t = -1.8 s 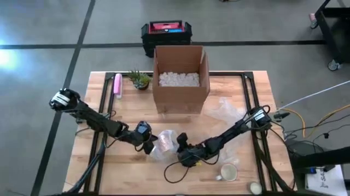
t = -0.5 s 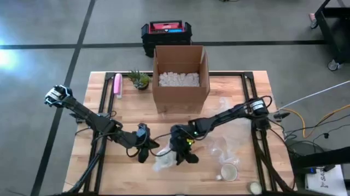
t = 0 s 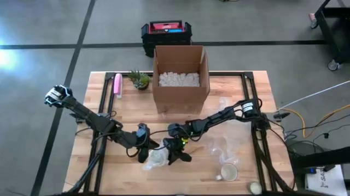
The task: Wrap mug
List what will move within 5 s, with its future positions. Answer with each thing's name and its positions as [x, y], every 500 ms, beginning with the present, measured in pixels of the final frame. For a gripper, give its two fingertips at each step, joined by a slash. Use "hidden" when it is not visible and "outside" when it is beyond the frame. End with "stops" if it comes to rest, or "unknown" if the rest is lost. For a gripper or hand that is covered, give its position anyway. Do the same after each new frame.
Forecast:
clear bubble wrap sheet: [157, 156] [156, 150] [155, 148] [155, 148] [155, 149] [156, 149] [157, 150] stops
left gripper: [160, 145]/[158, 146] [160, 145]/[158, 146] [160, 145]/[158, 146] [157, 146]/[155, 151] [159, 148]/[154, 156] [161, 147]/[156, 157] [163, 147]/[158, 157] [164, 147]/[159, 157] stops
right gripper: [168, 162]/[169, 165] [164, 153]/[167, 158] [171, 144]/[173, 150] [177, 138]/[180, 145] [178, 139]/[181, 145] [170, 142]/[173, 148] [166, 142]/[170, 148] [161, 144]/[164, 150] stops

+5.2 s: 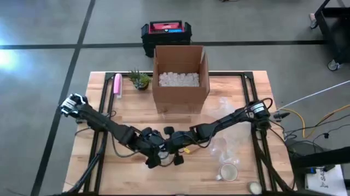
left gripper: [165, 147]/[160, 154] [164, 147]/[160, 154] [164, 147]/[160, 154] [163, 145]/[159, 152] [163, 146]/[160, 152] [164, 147]/[160, 153] [159, 146]/[155, 154] [156, 147]/[152, 156] [157, 147]/[153, 156] [159, 147]/[155, 155] [162, 147]/[159, 154]

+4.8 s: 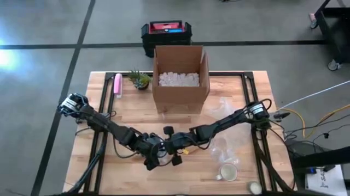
clear bubble wrap sheet: [157, 152] [157, 152] [157, 152] [157, 152] [157, 152] [156, 152] [156, 152] [156, 152] [155, 146] [164, 122] [173, 97]
left gripper: [161, 147]/[158, 154] [163, 148]/[159, 154] [162, 148]/[159, 154] [161, 147]/[158, 153] [160, 146]/[157, 153] [159, 148]/[157, 155] [156, 146]/[152, 160] [156, 147]/[153, 161] [155, 142]/[153, 156] [165, 117]/[163, 130] [175, 92]/[173, 104]
right gripper: [159, 148]/[160, 151] [159, 149]/[160, 152] [157, 148]/[159, 151] [158, 148]/[160, 151] [162, 148]/[163, 152] [176, 150]/[177, 155] [187, 155]/[189, 161] stops

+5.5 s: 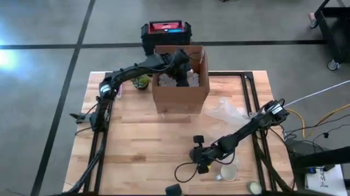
pink mug: [183, 74] [178, 78] [176, 80] stops
clear bubble wrap sheet: [182, 74] [178, 78] stops
left gripper: [184, 69]/[183, 81] [179, 66]/[177, 78] [169, 96]/[166, 107] [166, 137]/[164, 145] [169, 157]/[168, 162] [170, 155]/[170, 160] [171, 154]/[171, 158] stops
right gripper: [190, 154]/[192, 159] [190, 154]/[192, 159] [189, 154]/[191, 159] [185, 156]/[186, 160] [179, 159]/[180, 162] [175, 161]/[176, 164] [173, 162]/[175, 165] [184, 159]/[186, 163] [195, 156]/[197, 162] [208, 149]/[210, 156] [211, 144]/[212, 151]

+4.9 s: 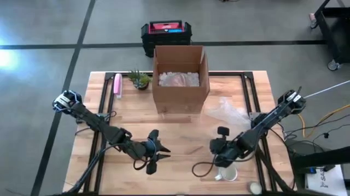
clear bubble wrap sheet: [226, 131] [226, 131] [225, 131] [213, 137] [195, 146] [189, 148] stops
left gripper: [171, 151]/[171, 156] [171, 151]/[171, 156] [171, 151]/[171, 156] [171, 151]/[171, 156] [173, 152]/[173, 156] [176, 152]/[176, 156] [176, 148]/[176, 153] [173, 143]/[173, 148] [174, 142]/[175, 146] [174, 143]/[175, 146] [172, 146]/[173, 149]
right gripper: [211, 145]/[213, 152] [209, 141]/[210, 147] [206, 140]/[207, 144] [193, 142]/[194, 145] [178, 144]/[179, 146] [184, 144]/[185, 148] [189, 143]/[190, 148] [188, 141]/[189, 147] [186, 140]/[187, 146] [183, 138]/[185, 144] [183, 138]/[184, 143]

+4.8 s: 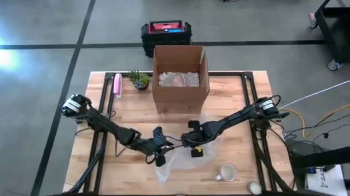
clear bubble wrap sheet: [187, 149] [187, 149] [185, 150] [182, 151] [179, 152] [176, 153] [178, 155] [181, 154] [180, 154] [178, 153] [174, 151]
left gripper: [174, 144]/[175, 148] [169, 147]/[169, 152] [165, 148]/[164, 152] [161, 147]/[160, 150] [156, 147]/[155, 149] [156, 147]/[155, 149] [156, 147]/[155, 149] [156, 147]/[155, 149] [153, 145]/[152, 147] [154, 141]/[153, 143] [157, 136]/[158, 139]
right gripper: [182, 139]/[183, 145] [185, 135]/[186, 141] [185, 143]/[187, 149] [184, 154]/[186, 160] [184, 165]/[186, 170] [188, 161]/[190, 167] [172, 141]/[174, 145] [183, 150]/[185, 153] [200, 163]/[202, 166] [206, 161]/[208, 165] [204, 154]/[206, 159]

